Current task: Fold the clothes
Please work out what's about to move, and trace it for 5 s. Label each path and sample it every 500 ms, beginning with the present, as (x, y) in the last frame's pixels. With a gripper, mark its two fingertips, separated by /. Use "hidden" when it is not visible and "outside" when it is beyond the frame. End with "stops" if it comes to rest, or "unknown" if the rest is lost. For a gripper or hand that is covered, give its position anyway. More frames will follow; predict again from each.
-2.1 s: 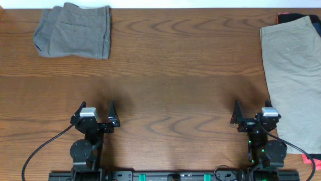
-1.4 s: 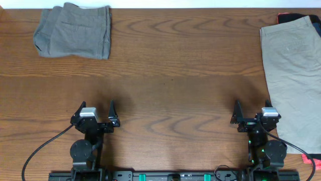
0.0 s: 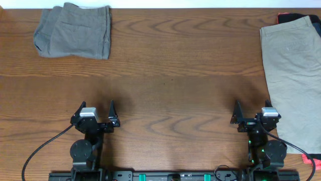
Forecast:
robot's right gripper: (237, 100)/(265, 100) (216, 111)/(232, 104) (215, 116)/(227, 103) (217, 118)/(234, 99) (238, 98)/(268, 88) (247, 70)/(277, 71) (245, 50)/(275, 50) (263, 32)/(293, 31) (261, 39)/(287, 35) (261, 42)/(286, 39) (263, 45)/(280, 42)

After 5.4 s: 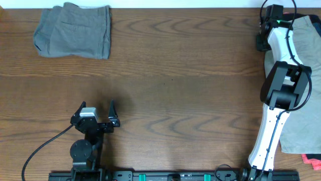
khaki shorts: (296, 84) (298, 83) (291, 77) (256, 74) (211, 80) (178, 87) (174, 90) stops
robot's right gripper: (271, 46)/(272, 46) (274, 41)/(274, 41) (277, 18)/(277, 18) (193, 25)/(193, 25) (138, 65)/(138, 65) (122, 90)/(134, 82) (169, 77)/(189, 71) (232, 64)/(252, 67) (232, 75)/(249, 78) (229, 86)/(242, 88) (232, 86)/(232, 86)

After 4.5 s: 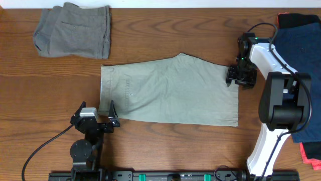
khaki shorts: (173, 92) (173, 92) (175, 85) (182, 83) (189, 83) (190, 85) (191, 86) (191, 86) (191, 86) (192, 85) (192, 84)
robot's right gripper: (229, 86)/(242, 88) (232, 86)/(232, 86) (231, 74)/(231, 74) (236, 69)/(236, 69) (247, 75)/(247, 75) (242, 81)/(262, 88) (250, 66)/(275, 75) (246, 77)/(265, 85) (245, 79)/(257, 84) (250, 74)/(250, 74) (247, 70)/(252, 72)

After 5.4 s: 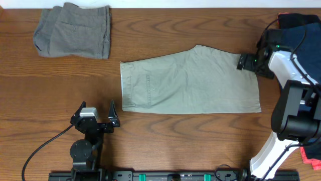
robot's left gripper: (86, 102)/(112, 101) (86, 102)/(112, 101) (86, 102)/(112, 101) (86, 102)/(112, 101) (113, 103)/(131, 108) (126, 110)/(139, 115) (101, 105)/(124, 102) (97, 84)/(120, 78) (110, 85)/(129, 81) (119, 88)/(135, 86) (126, 88)/(127, 88)
robot's right gripper: (241, 64)/(263, 71) (266, 55)/(289, 65) (293, 69)/(316, 83) stops

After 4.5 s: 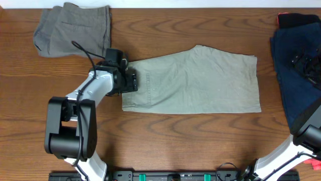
khaki shorts: (193, 82) (193, 82) (170, 88) (157, 88) (171, 87) (175, 88) (177, 88) (181, 88) (182, 93) (183, 98) (187, 102)
robot's left gripper: (119, 88)/(135, 86) (126, 88)/(127, 88) (100, 99)/(101, 99) (97, 76)/(98, 76) (144, 64)/(145, 64) (174, 69)/(175, 69) (189, 69)/(189, 69) (196, 73)/(196, 73) (189, 85)/(189, 85) (189, 84)/(189, 84) (197, 93)/(198, 93)

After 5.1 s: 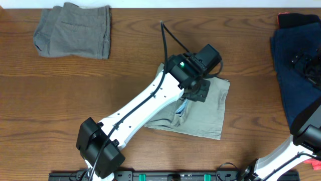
khaki shorts: (188, 103) (182, 101) (168, 102) (171, 103) (175, 104) (176, 104) (177, 105) stops
robot's left gripper: (194, 93)/(194, 93) (149, 80)/(150, 80) (121, 82)/(121, 81) (130, 80)/(131, 80) (163, 85)/(164, 85) (189, 90)/(190, 90) (194, 98)/(195, 98) (198, 96)/(202, 97) (196, 100)/(201, 101) (200, 115)/(202, 115) (211, 127)/(212, 128)

